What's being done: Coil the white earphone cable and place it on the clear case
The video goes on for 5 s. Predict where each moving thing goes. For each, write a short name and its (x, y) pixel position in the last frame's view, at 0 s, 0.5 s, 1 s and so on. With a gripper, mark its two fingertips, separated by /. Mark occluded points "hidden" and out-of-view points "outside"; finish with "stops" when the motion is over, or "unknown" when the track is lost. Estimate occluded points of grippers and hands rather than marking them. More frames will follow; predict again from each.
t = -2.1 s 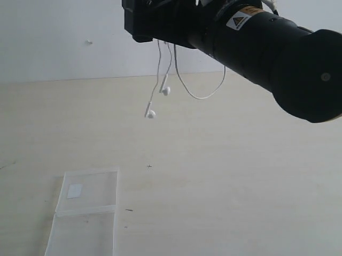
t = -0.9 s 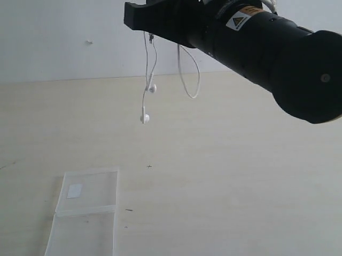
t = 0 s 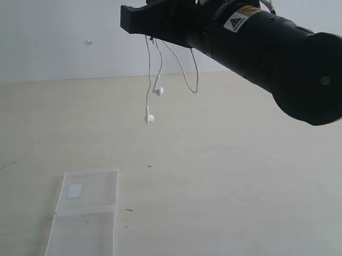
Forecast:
white earphone cable: (163, 59) (163, 53) (169, 53) (161, 55) (162, 56) (165, 58) (166, 58) (168, 55) (173, 52) (174, 35) (174, 37)
robot's left gripper: outside outside outside outside outside outside outside outside outside (149, 3)/(153, 4) (147, 34)/(151, 35)

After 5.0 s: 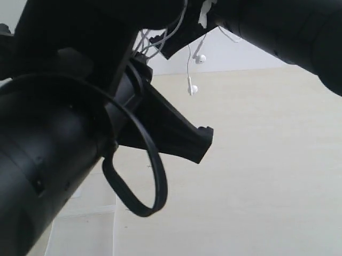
white earphone cable: (174, 37) (161, 48) (153, 59) (161, 73) (154, 87) (138, 93) (121, 99) (76, 154) (44, 206) (47, 230) (53, 234)
robot's left gripper: (147, 34)/(151, 35) (124, 68)/(127, 69) (122, 83)/(124, 84) (145, 97)/(153, 99) (126, 98)/(166, 107) (105, 91)/(137, 97) (13, 93)/(13, 93) outside (4, 121)/(5, 120) (13, 123)/(14, 123) (17, 122)/(18, 122)
robot's right gripper: outside outside (156, 13)/(156, 9) (154, 23)/(154, 19) (150, 31)/(150, 27) (172, 13)/(173, 9) (136, 24)/(136, 20) (45, 87)/(44, 83) (10, 153)/(9, 149) (27, 181)/(27, 177) (39, 201)/(38, 198)

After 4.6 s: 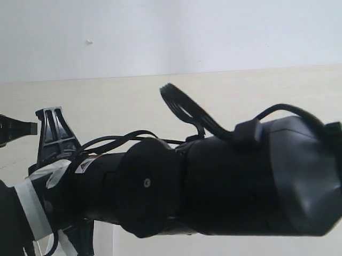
white earphone cable: (48, 235) (55, 234) (61, 232) (67, 231) (72, 229) (77, 227) (75, 221) (74, 220) (74, 221) (77, 223) (79, 223)
robot's left gripper: (14, 123)/(14, 123) (17, 122)/(18, 122) (18, 122)/(19, 122) (19, 122)/(19, 122) (19, 124)/(20, 124) (27, 123)/(27, 123) (27, 134)/(27, 134) (22, 135)/(23, 135) stops
robot's right gripper: (30, 186)/(29, 182) (40, 201)/(39, 198) (48, 210)/(48, 207) (54, 190)/(54, 186) (65, 190)/(66, 187) (76, 192)/(76, 189) (78, 185)/(78, 182) (72, 187)/(73, 184) (78, 190)/(79, 187) (75, 190)/(76, 187) (80, 192)/(80, 189)

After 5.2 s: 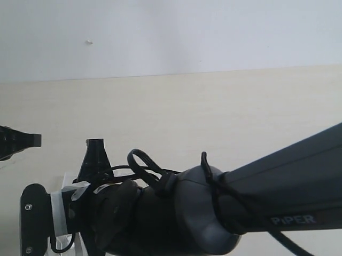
robot's left gripper: (22, 135)/(23, 135) (22, 135)/(23, 135) (23, 135)/(23, 135) (26, 135)/(26, 135) (26, 135)/(26, 135) (26, 134)/(27, 134) outside outside outside stops
robot's right gripper: (79, 196)/(79, 191) (70, 216)/(71, 191) (51, 213)/(59, 188) (61, 211)/(74, 188) (64, 172)/(81, 151) (195, 94)/(196, 93) (280, 54)/(280, 54) (279, 88)/(279, 88) (282, 121)/(282, 121) (286, 116)/(286, 116) outside

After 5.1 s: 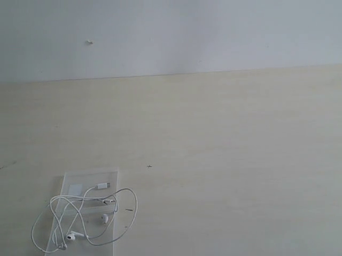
robot's right gripper: outside outside (339, 159)/(339, 158) outside outside stops

